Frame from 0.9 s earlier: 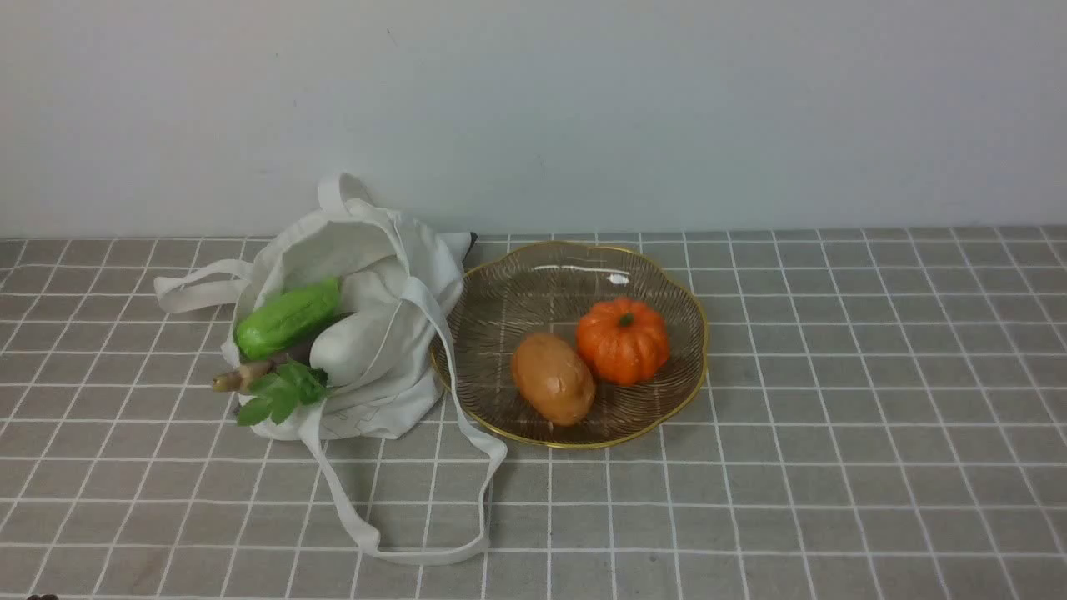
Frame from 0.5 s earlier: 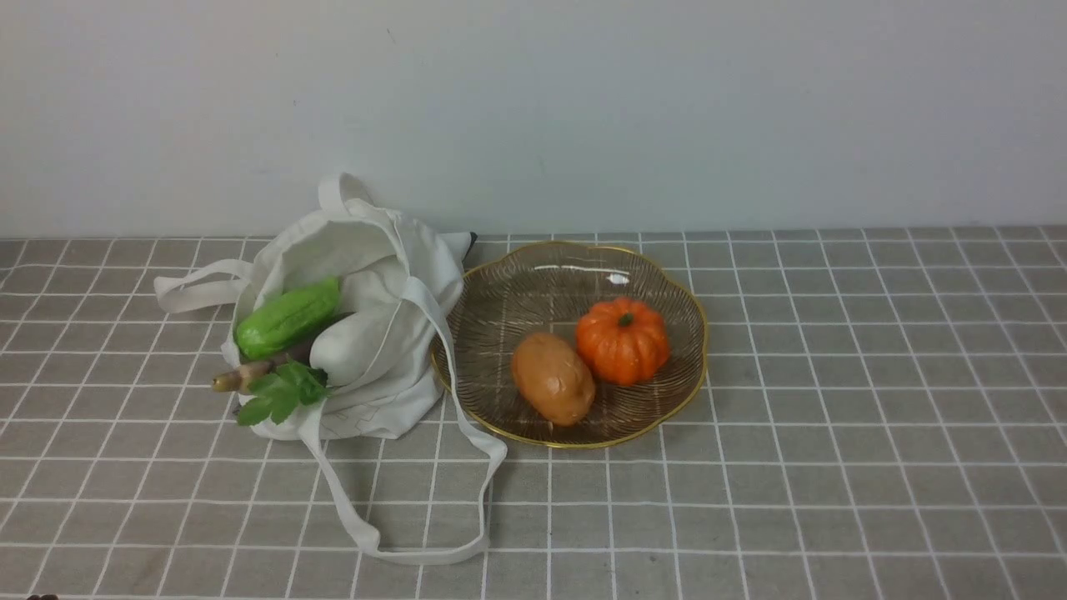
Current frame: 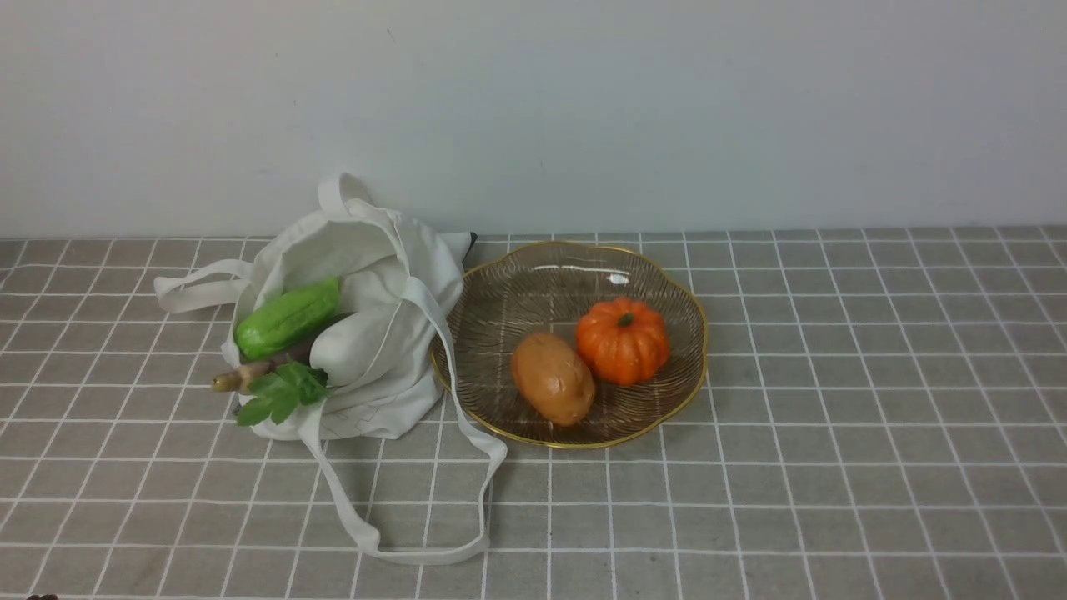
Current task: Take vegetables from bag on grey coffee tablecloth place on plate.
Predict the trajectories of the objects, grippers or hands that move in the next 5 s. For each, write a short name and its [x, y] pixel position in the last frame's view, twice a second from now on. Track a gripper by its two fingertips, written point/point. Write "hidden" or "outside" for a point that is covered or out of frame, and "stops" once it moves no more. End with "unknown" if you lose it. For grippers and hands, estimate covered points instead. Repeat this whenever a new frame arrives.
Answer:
white radish with green leaves: [342, 352] [342, 352] [342, 352] [342, 352] [342, 352] [342, 352] [342, 352] [345, 365] [335, 365] [307, 253] [527, 307]
robot's left gripper: outside outside [169, 588]/[169, 588] [198, 591]/[198, 591] [291, 357]/[293, 357] [358, 308]/[400, 312] [332, 303]/[385, 323] [342, 339]/[394, 357] [334, 338]/[380, 354] [310, 212]/[368, 225] [524, 274]/[568, 292]

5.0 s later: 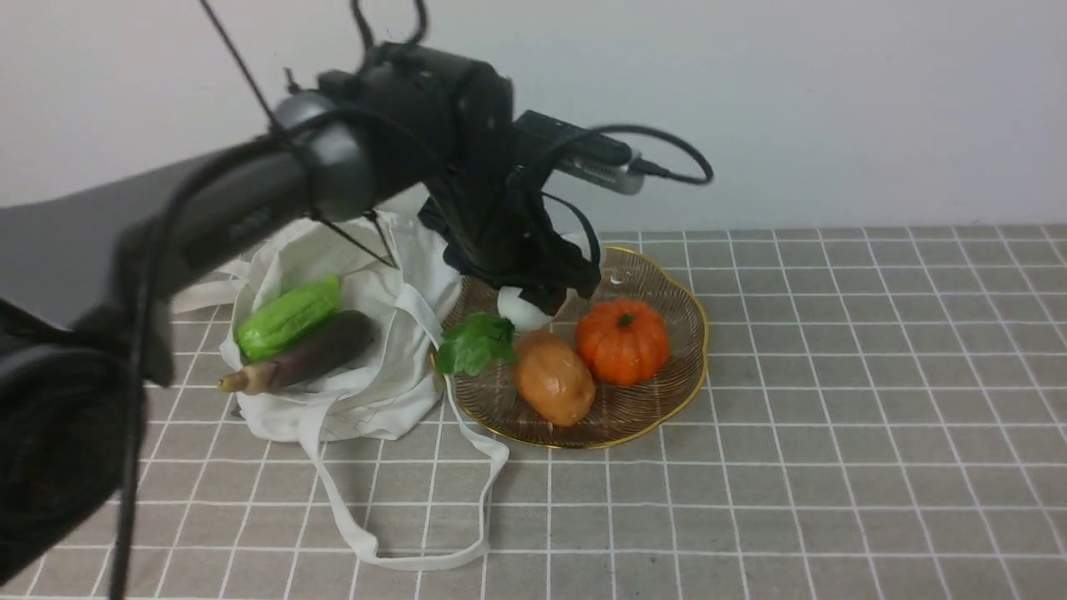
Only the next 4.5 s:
robot's left gripper: [524, 274]/[568, 292] [544, 274]/[592, 302] [536, 81]/[570, 93] [332, 141]/[333, 141] [281, 489]/[282, 489] [267, 551]/[268, 551] [226, 529]/[227, 529] [87, 587]/[87, 587] outside outside

